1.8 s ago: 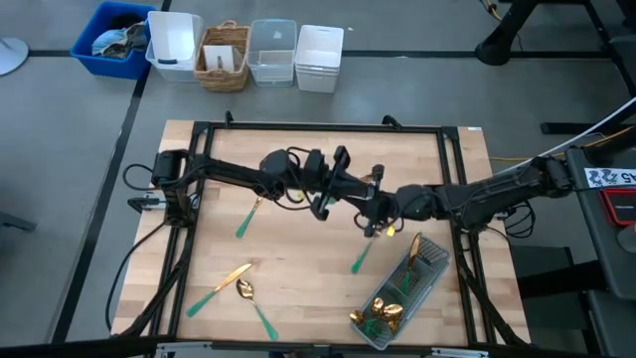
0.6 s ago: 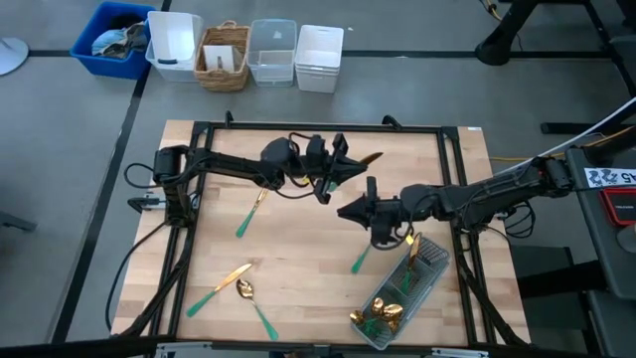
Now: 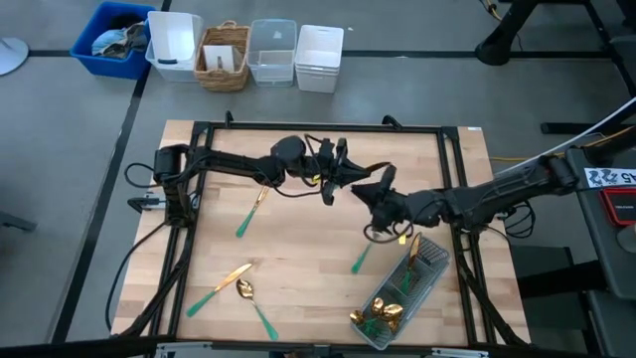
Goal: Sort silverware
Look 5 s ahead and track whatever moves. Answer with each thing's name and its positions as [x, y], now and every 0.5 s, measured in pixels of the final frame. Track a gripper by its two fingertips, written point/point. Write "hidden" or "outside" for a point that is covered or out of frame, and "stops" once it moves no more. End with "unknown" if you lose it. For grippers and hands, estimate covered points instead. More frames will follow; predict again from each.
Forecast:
gold knife with green handle: [363, 174] [366, 179] [364, 185] [364, 187] [367, 204] [394, 234] [409, 254] [408, 258] stops
robot's left gripper: [370, 174]/[370, 174] [370, 179]/[370, 179] [372, 181]/[372, 181] [372, 182]/[372, 182] [374, 191]/[374, 191] [397, 235]/[397, 235] [416, 245]/[416, 245] [413, 256]/[412, 257] [411, 246]/[408, 254] [379, 230]/[376, 235] [372, 227]/[369, 232]
robot's right gripper: [352, 189]/[352, 187] [382, 171]/[384, 169] [376, 169]/[378, 167] [370, 161]/[372, 159] [406, 145]/[408, 142] [408, 148]/[411, 145] [396, 168]/[398, 165] [393, 177]/[394, 173] [393, 177]/[394, 174] [394, 181]/[396, 178] [395, 187]/[396, 184]

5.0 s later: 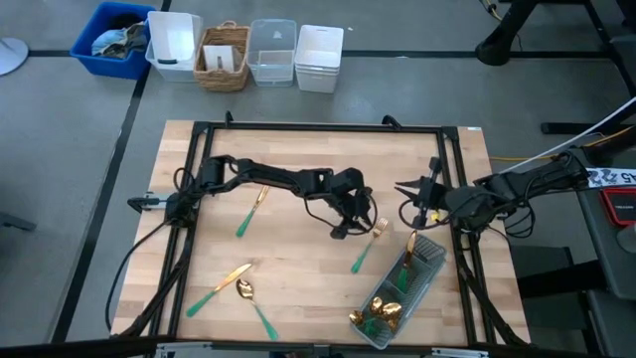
gold fork with green handle: [370, 246] [370, 246] [369, 246] [365, 243] [351, 228] [348, 225] [348, 225] [349, 226] [348, 225] [345, 221] [344, 220]
robot's left gripper: [372, 227]/[369, 232] [373, 245]/[370, 250] [377, 248]/[374, 252] [370, 244]/[366, 249] [353, 230]/[351, 234] [351, 226]/[350, 230] [350, 216]/[351, 221] [349, 217]/[351, 221] [353, 219]/[355, 223] [346, 219]/[346, 222] [347, 220]/[348, 220]
robot's right gripper: [395, 187]/[396, 184] [390, 194]/[391, 191] [388, 197]/[389, 194] [387, 199]/[388, 196] [387, 199]/[388, 196] [387, 199]/[388, 196] [390, 201]/[390, 198] [390, 206]/[390, 203] stops

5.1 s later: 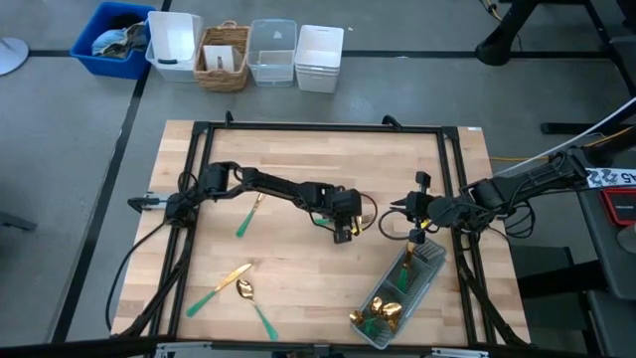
gold fork with green handle: [344, 220] [350, 208] [367, 204] [385, 239] [386, 269] [390, 287] [393, 300] [394, 304] [392, 309] stops
robot's left gripper: [350, 219]/[350, 219] [357, 205]/[357, 205] [375, 202]/[375, 202] [393, 237]/[393, 237] [389, 269]/[389, 269] [401, 283]/[401, 284] [400, 301]/[400, 301] [402, 301]/[401, 302] [402, 299]/[400, 307] [405, 293]/[402, 302] [339, 247]/[340, 255]
robot's right gripper: [391, 207]/[391, 204] [392, 208]/[392, 205] [400, 201]/[400, 198] [420, 189]/[420, 185] [411, 201]/[411, 198] [394, 211]/[394, 207] [392, 212]/[392, 209] [392, 212]/[392, 209] [392, 212]/[392, 209] [393, 216]/[393, 212] [395, 216]/[395, 213]

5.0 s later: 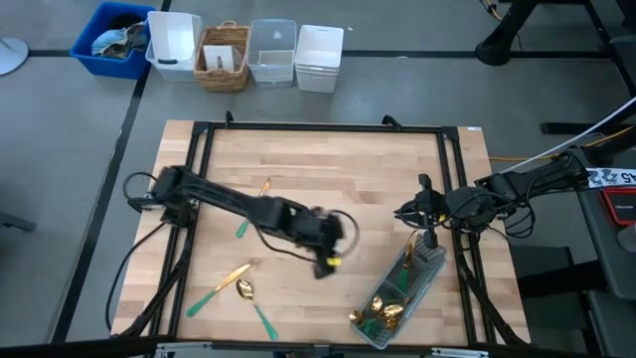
gold spoon with green handle: [256, 308] [256, 308] [256, 308] [257, 309] [259, 313] [265, 308] [274, 299] [286, 299] [297, 296] [308, 288] [319, 288]
robot's left gripper: [339, 247]/[340, 255] [265, 271]/[270, 278] [237, 275]/[243, 280] [238, 278]/[243, 283] [244, 283]/[248, 288] [245, 285]/[250, 290] [250, 280]/[256, 283] [259, 283]/[265, 286] [268, 290]/[273, 294] [274, 288]/[274, 289] [288, 268]/[288, 268]

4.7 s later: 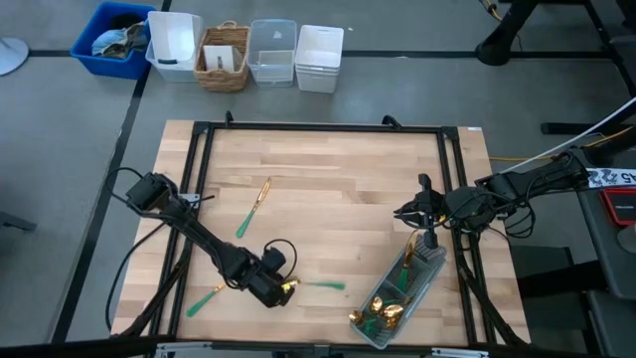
gold spoon with green handle: [313, 284] [324, 290] [334, 295] [346, 299] [359, 301] [364, 312] [369, 317] stops
robot's left gripper: [282, 281]/[282, 282] [289, 251]/[289, 251] [315, 254]/[315, 254] [328, 269]/[328, 269] [347, 276]/[347, 276] [354, 291]/[353, 291] [357, 290]/[354, 295] [316, 218]/[318, 226] [235, 240]/[239, 245] [221, 278]/[224, 283] [213, 288]/[216, 293]

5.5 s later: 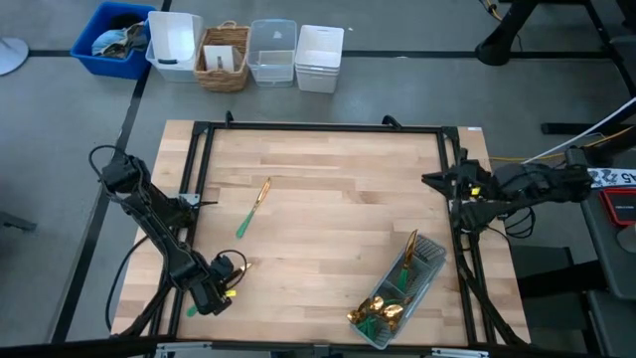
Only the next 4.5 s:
gold knife with green handle: [219, 289] [219, 289] [221, 289] [240, 279] [260, 262] [283, 248] [306, 233] [331, 212] [355, 206] [401, 232]
robot's left gripper: [217, 288]/[220, 293] [217, 286]/[219, 289] [222, 285]/[224, 286] [240, 278]/[242, 279] [259, 260]/[260, 261] [282, 250]/[283, 251] [307, 234]/[308, 235] [330, 215]/[330, 217] [354, 206]/[354, 209] [402, 229]/[401, 232]
robot's right gripper: [421, 180]/[422, 177] [402, 210]/[402, 208] [397, 220]/[397, 218] stops

